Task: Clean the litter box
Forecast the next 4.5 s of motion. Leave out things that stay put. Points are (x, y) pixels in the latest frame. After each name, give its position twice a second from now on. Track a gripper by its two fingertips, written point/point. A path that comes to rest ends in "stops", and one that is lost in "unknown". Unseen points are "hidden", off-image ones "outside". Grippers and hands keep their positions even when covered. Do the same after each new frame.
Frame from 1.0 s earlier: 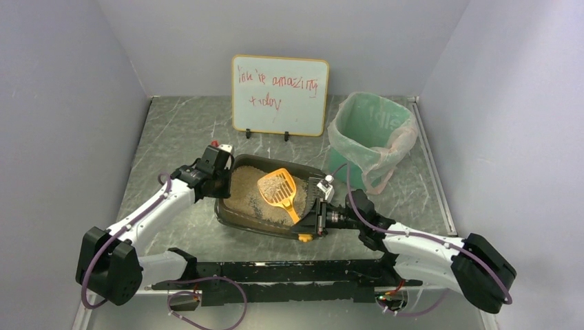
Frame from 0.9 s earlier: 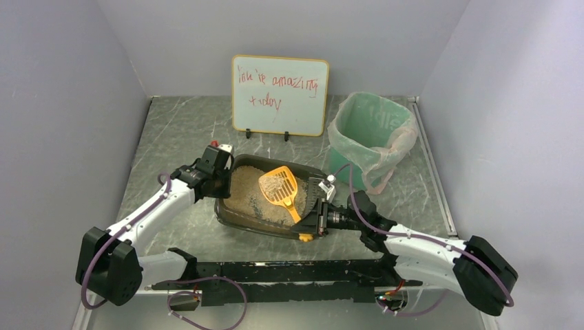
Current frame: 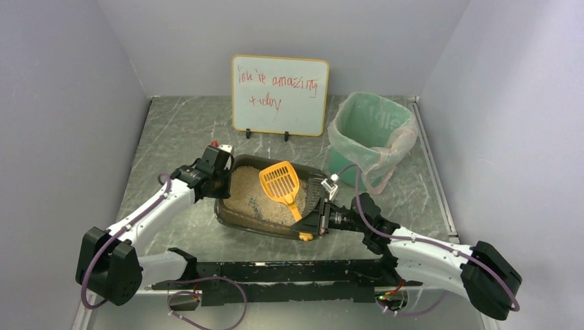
orange slotted litter scoop: (284, 191) (282, 186) (279, 181) (279, 182) (289, 200) (294, 201) stops
robot's left gripper: (222, 193)/(228, 193) (222, 193)/(228, 193) (222, 193)/(228, 193) (222, 193)/(228, 193) (221, 193)/(227, 193) (221, 194)/(227, 194) (218, 190)/(234, 191) (214, 179)/(239, 181) (213, 153)/(240, 156) (235, 167)/(254, 180)
robot's right gripper: (291, 227)/(292, 227) (290, 229)/(291, 229) (300, 225)/(303, 224) (295, 215)/(298, 212) (307, 228)/(310, 226) (300, 218)/(309, 214) (304, 198)/(320, 191) (318, 181)/(345, 174) (339, 176)/(368, 174) (349, 184)/(377, 183)

